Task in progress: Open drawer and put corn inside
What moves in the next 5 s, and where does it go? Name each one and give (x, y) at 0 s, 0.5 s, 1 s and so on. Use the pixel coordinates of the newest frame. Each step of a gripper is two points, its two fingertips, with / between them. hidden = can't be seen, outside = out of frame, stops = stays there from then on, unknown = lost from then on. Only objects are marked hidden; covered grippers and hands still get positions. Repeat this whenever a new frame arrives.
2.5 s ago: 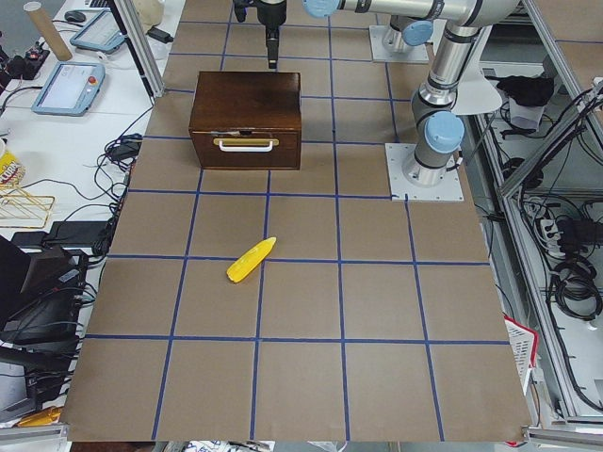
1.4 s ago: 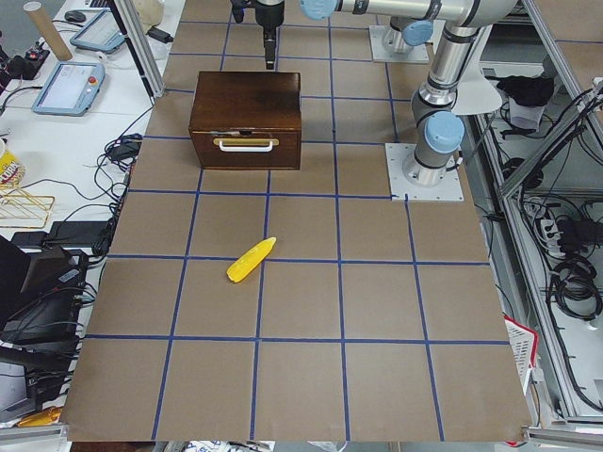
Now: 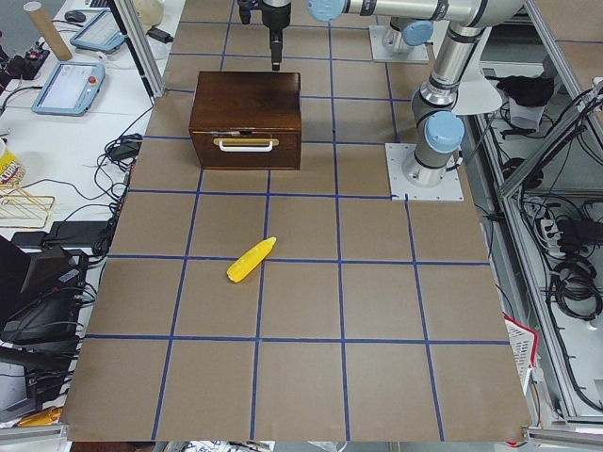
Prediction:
robot's left gripper: (276, 71)/(276, 51) (272, 71)/(271, 51) (255, 96)/(255, 75) (241, 138)/(243, 114) (239, 162)/(242, 137) (242, 172)/(244, 146) (242, 171)/(244, 145) (245, 169)/(247, 143) (246, 170)/(248, 144) stops

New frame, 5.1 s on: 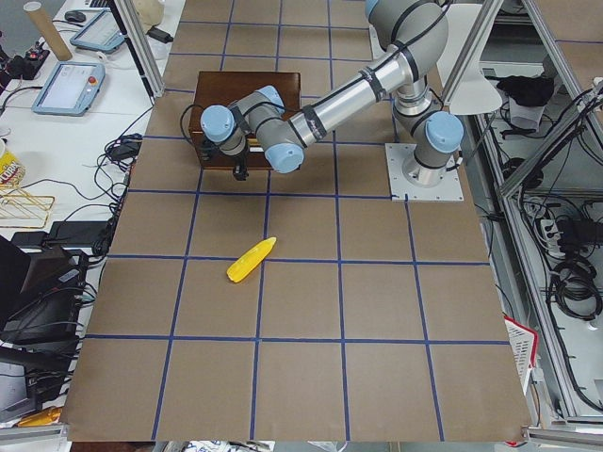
wooden drawer with white handle: (246, 133) (246, 134) (246, 135) (246, 139) (246, 144) (246, 149) (246, 154) (246, 158) (246, 161) stops
robot's left gripper: (246, 174)/(248, 149) (245, 176)/(246, 150) (245, 177)/(245, 151) (245, 184)/(245, 159) (244, 190)/(245, 165) (244, 194)/(244, 168) (246, 200)/(244, 175) (245, 205)/(246, 179) (245, 207)/(246, 180) stops

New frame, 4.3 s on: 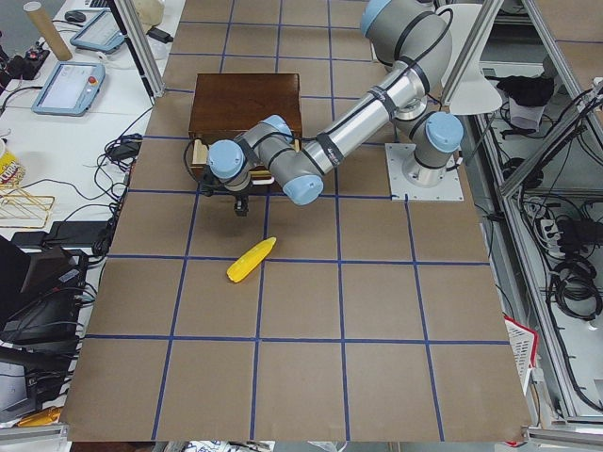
yellow corn cob: (252, 260) (252, 260) (252, 260) (252, 260) (252, 260) (252, 260) (252, 260) (252, 262) (252, 260) (252, 254) (250, 235)
robot's left gripper: (245, 209)/(247, 182) (246, 211)/(248, 184) (244, 211)/(246, 183) (241, 224)/(242, 195) (242, 247)/(239, 220) (246, 271)/(241, 244) (247, 278)/(241, 252) (248, 277)/(243, 255) (247, 271)/(244, 260) (245, 267)/(243, 259) (243, 248)/(242, 241)

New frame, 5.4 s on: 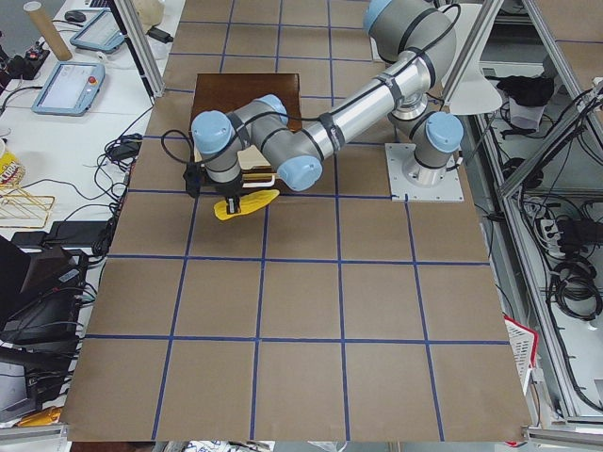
yellow corn cob: (246, 204) (247, 181) (249, 158) (250, 150) (250, 155) (247, 160) stops
robot's left gripper: (237, 212)/(237, 205) (233, 157)/(234, 150) (236, 147)/(239, 141) (240, 154)/(243, 148) (237, 159)/(244, 145) (232, 154)/(241, 133) (230, 119)/(239, 98) (249, 80)/(255, 60) (280, 61)/(284, 42) (276, 63)/(279, 43) (272, 67)/(274, 49)

